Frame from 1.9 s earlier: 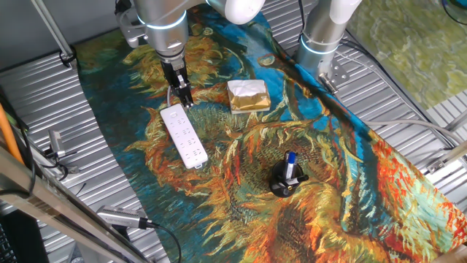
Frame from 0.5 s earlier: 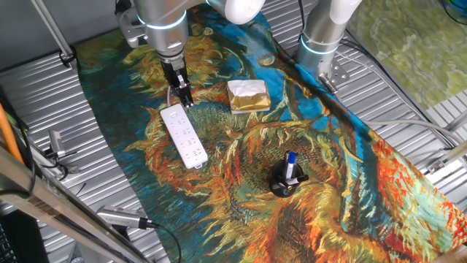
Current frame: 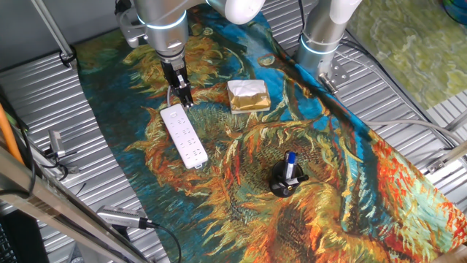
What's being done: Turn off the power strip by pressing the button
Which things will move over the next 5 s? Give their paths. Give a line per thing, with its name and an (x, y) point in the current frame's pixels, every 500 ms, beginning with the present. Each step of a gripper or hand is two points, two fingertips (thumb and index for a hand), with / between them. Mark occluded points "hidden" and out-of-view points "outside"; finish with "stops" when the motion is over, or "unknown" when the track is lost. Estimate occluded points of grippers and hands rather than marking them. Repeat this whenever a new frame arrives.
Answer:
gripper: (187, 107)/(174, 83) (187, 107)/(174, 83) (187, 106)/(174, 83) (185, 103)/(176, 91) (181, 97)/(181, 97) (181, 97)/(181, 97) (181, 97)/(181, 97) (181, 97)/(181, 97) (181, 101)/(181, 101) (179, 109)/(179, 109) (172, 113)/(172, 113)

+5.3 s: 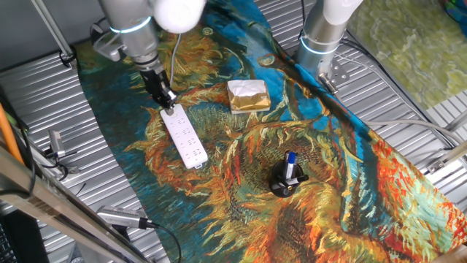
large multicolored block structure: (458, 7) (459, 8) (458, 9) (458, 12) (458, 16) (457, 16) (456, 15) (451, 10) (442, 9) (429, 14) (423, 20)

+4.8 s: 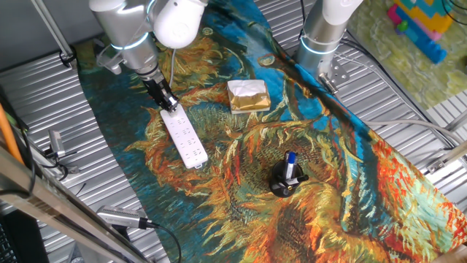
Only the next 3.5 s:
large multicolored block structure: (423, 19) (423, 22) (422, 26) (429, 22) (433, 20) (433, 18) (428, 16) (423, 15)
small yellow and green block toy: hidden hidden (441, 83) (437, 80) (434, 74) stops
human hand: outside outside (443, 96)/(454, 72) (440, 92)/(451, 70) (436, 86)/(449, 66) (445, 85)/(448, 64) (450, 54)/(445, 42) (450, 47)/(444, 41)

